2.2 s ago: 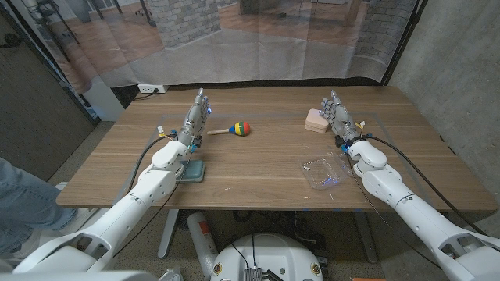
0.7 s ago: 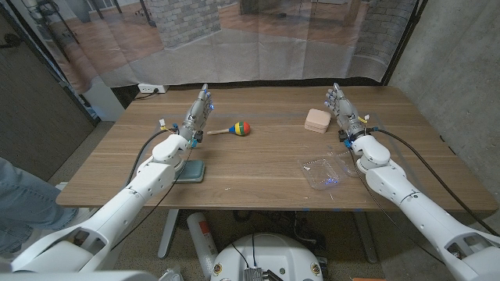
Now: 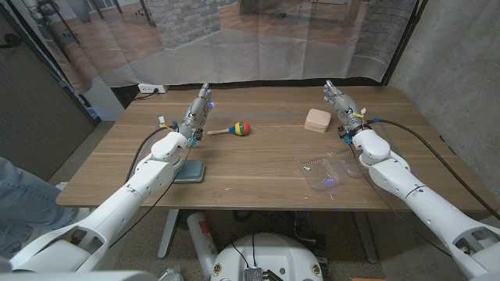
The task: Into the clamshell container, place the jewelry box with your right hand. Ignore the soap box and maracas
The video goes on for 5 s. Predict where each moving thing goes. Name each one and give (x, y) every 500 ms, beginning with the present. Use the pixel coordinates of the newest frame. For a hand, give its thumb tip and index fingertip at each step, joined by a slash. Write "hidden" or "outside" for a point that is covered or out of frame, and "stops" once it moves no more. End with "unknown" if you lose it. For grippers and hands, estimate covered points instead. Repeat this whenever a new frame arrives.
right robot hand: (328, 80)/(325, 87) (323, 81)/(324, 85) (318, 83)/(323, 82) (315, 85)/(322, 81) (312, 89)/(321, 82) (308, 94)/(319, 83) (304, 100)/(317, 83) (306, 105)/(317, 86) (308, 108)/(317, 89) (307, 111)/(317, 91) (307, 114)/(318, 93)

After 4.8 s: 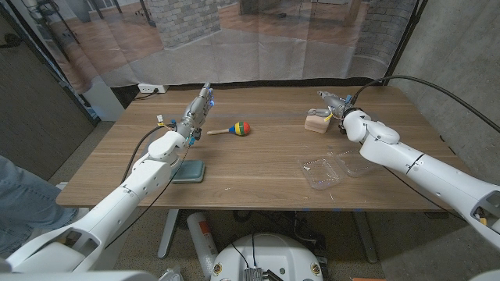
right robot hand: (307, 112)/(318, 92) (308, 116)/(318, 94) (306, 119)/(318, 98) (306, 123)/(319, 101) (308, 125)/(321, 103) (310, 127)/(322, 106) (310, 130)/(322, 108) (310, 130)/(323, 108) (309, 130)/(323, 110) (311, 130)/(323, 110) (312, 125)/(326, 104)

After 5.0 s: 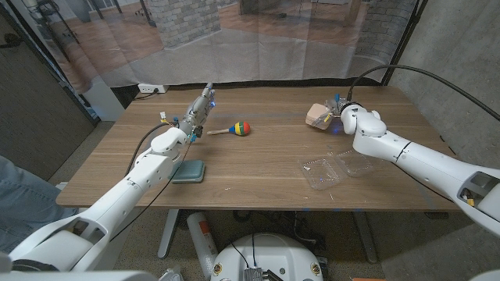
pink jewelry box: (320, 116) (322, 113) (324, 113) (327, 112) (331, 112) (337, 113) (343, 116) (350, 119) (354, 122) (356, 126) (359, 132)
right robot hand: (312, 125)/(326, 104) (315, 121)/(328, 98) (318, 121)/(331, 98) (321, 121)/(333, 97) (325, 122)/(337, 97) (331, 123)/(343, 97) (337, 127)/(350, 100) (342, 131)/(356, 103) (345, 135)/(360, 106) (348, 139)/(363, 110) (350, 145)/(365, 116)

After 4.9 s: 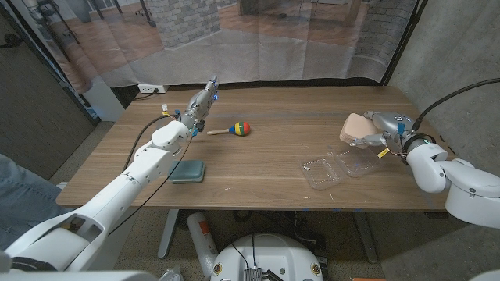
pink jewelry box: (359, 131) (360, 137) (361, 143) (360, 147) (360, 150) (359, 152) (360, 153) (362, 151) (362, 151) (360, 151) (357, 152)
right robot hand: (350, 144)/(365, 115) (351, 150)/(366, 121) (352, 156)/(367, 127) (352, 160)/(367, 132) (352, 163)/(366, 135) (351, 165)/(365, 137) (352, 165)/(365, 137) (355, 165)/(366, 137) (355, 164)/(365, 136) (355, 163)/(364, 134) (354, 161)/(363, 133)

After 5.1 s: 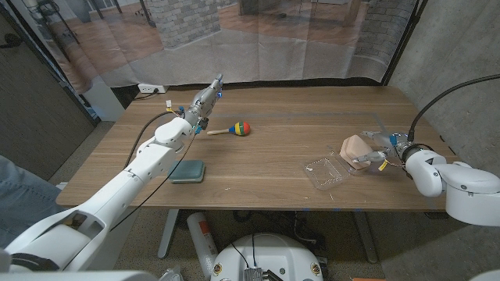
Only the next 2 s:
right robot hand: (353, 160)/(362, 133) (352, 158)/(363, 131) (351, 151)/(364, 125) (349, 140)/(363, 119) (347, 130)/(359, 110)

